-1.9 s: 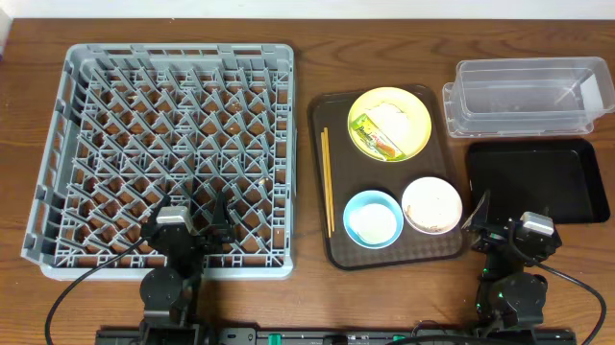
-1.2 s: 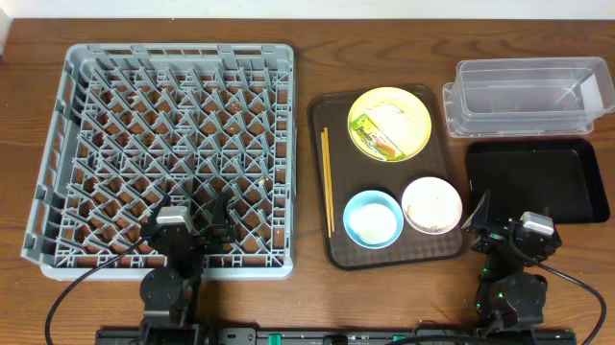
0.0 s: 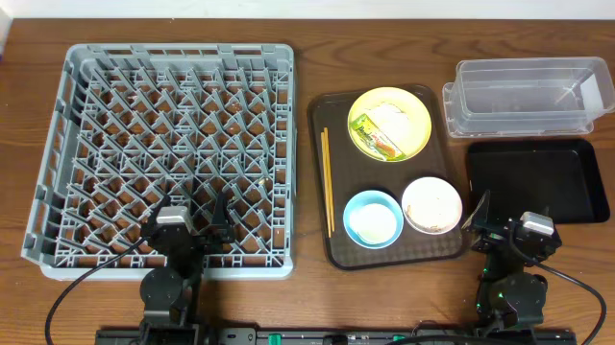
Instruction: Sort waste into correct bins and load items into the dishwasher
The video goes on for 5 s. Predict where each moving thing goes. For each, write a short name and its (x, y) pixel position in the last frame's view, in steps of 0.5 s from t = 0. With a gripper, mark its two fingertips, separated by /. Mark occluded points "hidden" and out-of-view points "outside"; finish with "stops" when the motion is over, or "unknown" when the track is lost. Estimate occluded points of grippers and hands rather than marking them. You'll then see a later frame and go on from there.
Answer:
robot's right gripper: (488, 192)/(542, 208) (488, 192)/(542, 208) (488, 192)/(542, 208) (466, 191)/(512, 202) (435, 199)/(464, 200) (422, 204)/(461, 202) (424, 167)/(472, 166) (407, 123)/(451, 113) (373, 123)/(412, 109) (372, 126)/(404, 115) (385, 125)/(395, 122)

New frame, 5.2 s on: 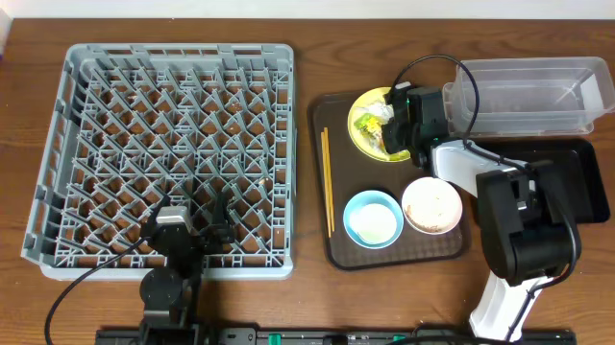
crumpled white napkin: (381, 113) (397, 95) (455, 62) (520, 65) (498, 87) (482, 99) hidden (483, 99) stops
yellow-green snack wrapper: (380, 137) (379, 137) (379, 137) (379, 137) (379, 137) (379, 137) (379, 137) (380, 136) (386, 130) (390, 116) (395, 99)
yellow plate: (389, 124) (389, 124) (389, 124) (389, 124) (389, 124) (389, 124) (389, 124) (391, 123) (401, 121) (413, 110) (411, 100)
robot's right gripper: (391, 123)/(391, 123) (402, 98)/(402, 98) (486, 80)/(486, 80) (536, 81)/(536, 81) (501, 82)/(550, 89) (451, 84)/(502, 78) (379, 125)/(416, 104) (362, 147)/(393, 128) (370, 146)/(386, 136) (381, 138)/(381, 138) (382, 106)/(382, 106)

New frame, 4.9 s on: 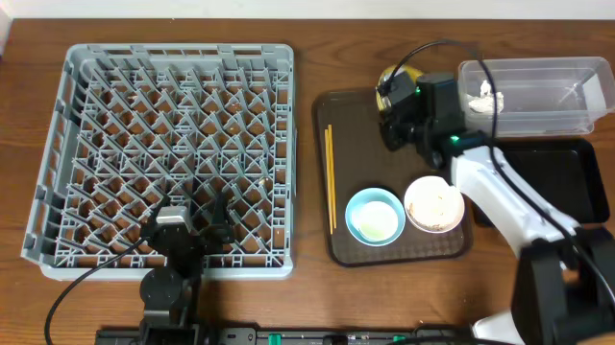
yellow-green snack wrapper: (397, 98) (386, 103) (365, 126) (367, 123) (408, 61) hidden hidden (503, 93) stops
yellow plate: (413, 99) (400, 103) (387, 124) stops
robot's right gripper: (382, 110)/(382, 110) (369, 120)/(369, 120) (353, 139)/(359, 136) (356, 136)/(356, 136) (409, 77)/(409, 77) (532, 54)/(532, 54) (523, 75)/(523, 75) (497, 66)/(547, 75) (421, 118)/(468, 110) (401, 162)/(439, 158) (403, 176)/(436, 179)

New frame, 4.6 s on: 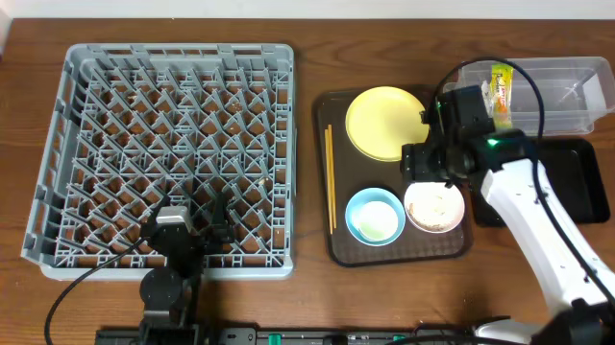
pale pink bowl: (434, 204) (434, 204) (434, 204) (434, 204) (433, 204) (433, 201) (436, 195) (435, 189) (448, 169) (492, 146) (527, 149)
leftover rice: (433, 205) (433, 205) (433, 205) (433, 205) (433, 205) (433, 202) (436, 198) (435, 192) (448, 171) (491, 148) (526, 153)
robot's right gripper: (403, 168)/(440, 166) (403, 179)/(435, 183) (403, 173)/(431, 179) (395, 182)/(418, 189) (397, 182)/(414, 188) (403, 187)/(408, 189) (408, 189)/(408, 189) (408, 190)/(408, 190) (404, 158)/(404, 158) (458, 132)/(458, 132) (502, 138)/(502, 138)

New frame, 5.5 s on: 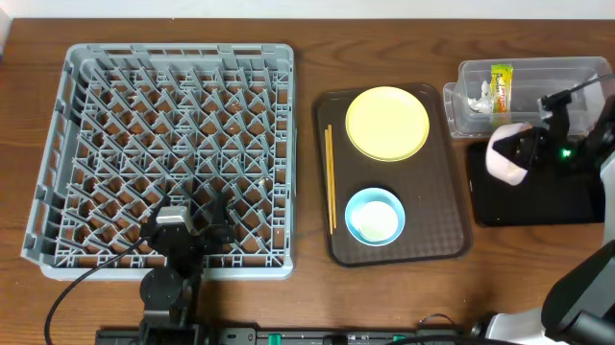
pale pink bowl: (508, 153) (504, 155) (514, 150) (520, 144) (522, 141) (524, 140) (527, 140) (526, 140) (507, 144) (469, 143) (450, 173)
robot's right gripper: (495, 146)/(495, 146) (496, 154)/(496, 154) (509, 156)/(509, 156) (512, 151)/(512, 151) (513, 149)/(513, 149) (514, 148)/(514, 148) (522, 142)/(522, 142) (523, 141)/(523, 141) (503, 143)/(503, 143) (445, 140)/(445, 140) (426, 175)/(426, 175)

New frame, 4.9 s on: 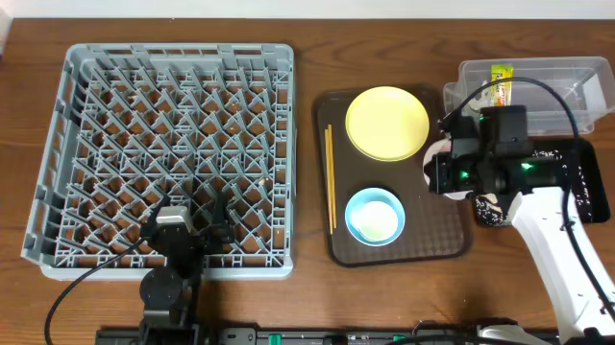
pale pink bowl: (452, 169) (442, 193) (434, 193) (430, 194) (430, 195) (430, 195) hidden (430, 196) stops
white cup: (376, 220) (376, 220) (376, 220) (376, 220) (376, 220) (376, 220) (376, 220) (374, 221) (377, 187) (383, 184) (395, 185)
robot's right gripper: (427, 170)/(427, 170) (415, 194)/(415, 194) (408, 198)/(422, 197) (408, 196)/(422, 195) (395, 186)/(408, 183) (385, 207)/(399, 203) (381, 221)/(394, 217) (387, 221)/(387, 221) (393, 184)/(393, 184) (403, 174)/(403, 174) (412, 178)/(412, 178)

